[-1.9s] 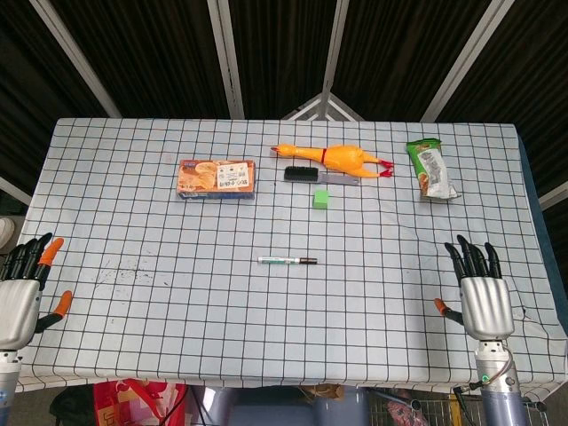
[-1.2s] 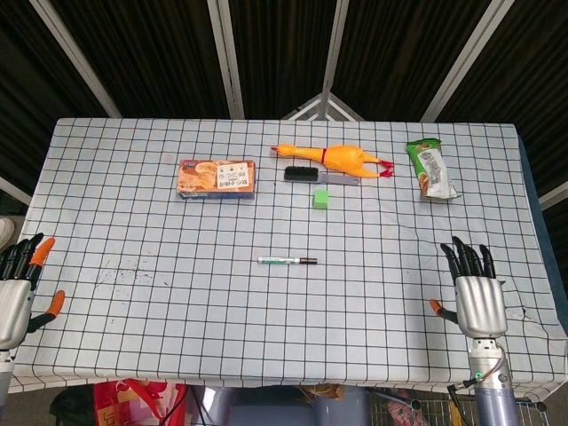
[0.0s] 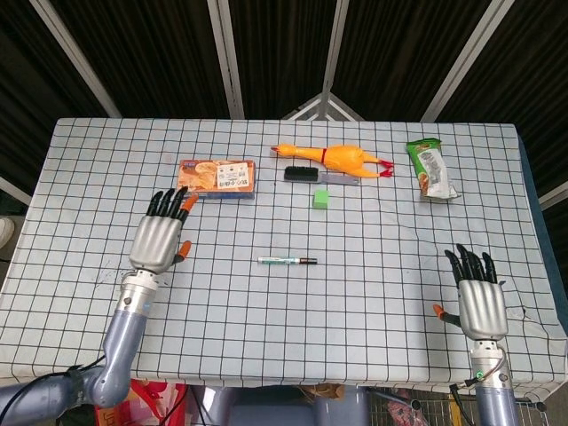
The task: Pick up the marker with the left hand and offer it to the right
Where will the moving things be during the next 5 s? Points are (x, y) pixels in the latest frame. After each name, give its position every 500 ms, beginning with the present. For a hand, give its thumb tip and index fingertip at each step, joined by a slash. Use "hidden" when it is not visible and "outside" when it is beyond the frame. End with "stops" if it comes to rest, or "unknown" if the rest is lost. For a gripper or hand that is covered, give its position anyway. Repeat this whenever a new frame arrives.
left hand: (188, 241)/(196, 195) (246, 254)/(252, 226) (274, 263)/(281, 237) (274, 264)/(280, 244) (275, 265)/(281, 250) (274, 265)/(279, 252) (277, 265)/(282, 254) (278, 265)/(283, 257) stops
right hand: (435, 305)/(446, 250) (434, 308)/(444, 254) (439, 309)/(450, 256) (441, 302)/(452, 249) (439, 291)/(450, 235) (440, 285)/(452, 229) (441, 283)/(453, 229) (441, 284)/(453, 231) (442, 285)/(454, 234) (445, 287)/(457, 236) (446, 289)/(458, 238)

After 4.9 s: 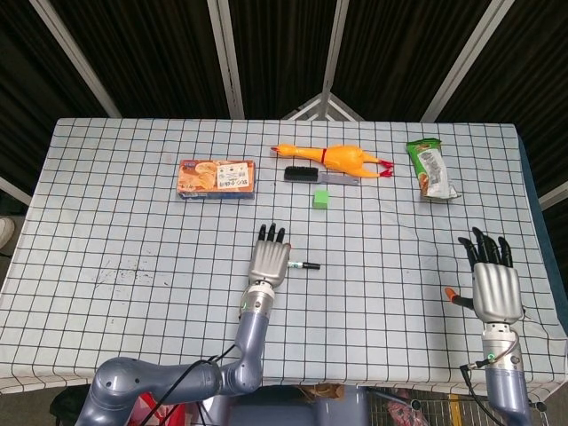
white and green marker: (287, 264) (282, 258) (281, 238) (294, 235) (303, 234) (309, 236) stops
black marker cap: (311, 266) (308, 260) (310, 240) (323, 238) (333, 238) (339, 240) stops
left hand: (283, 266)/(286, 259) (279, 261)/(281, 254) (278, 241)/(280, 233) (289, 238)/(292, 230) (297, 238)/(301, 230) (304, 241)/(307, 233) stops
right hand: (446, 288)/(459, 238) (446, 289)/(457, 240) (435, 277)/(446, 227) (399, 263)/(405, 218) (368, 254)/(369, 219) (344, 252)/(343, 222) (337, 251)/(337, 225) (340, 250)/(341, 231) (340, 249)/(342, 236) stops

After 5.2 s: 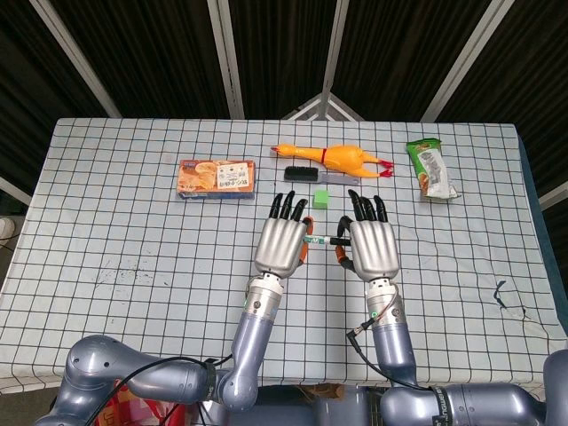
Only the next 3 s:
white and green marker: (311, 239) (308, 237) (296, 236) (268, 242) (244, 248) stops
black marker cap: (341, 241) (342, 241) (349, 243) (359, 250) (360, 258) (351, 263) (348, 265)
left hand: (306, 243)/(309, 235) (304, 241)/(307, 233) (292, 240)/(295, 232) (262, 245)/(265, 238) (231, 252)/(235, 236) (212, 249)/(218, 213) (138, 255)/(137, 208)
right hand: (339, 246)/(340, 237) (339, 245)/(341, 236) (345, 247)/(347, 238) (355, 254)/(356, 245) (362, 260)/(366, 241) (370, 261)/(381, 215) (426, 267)/(439, 208)

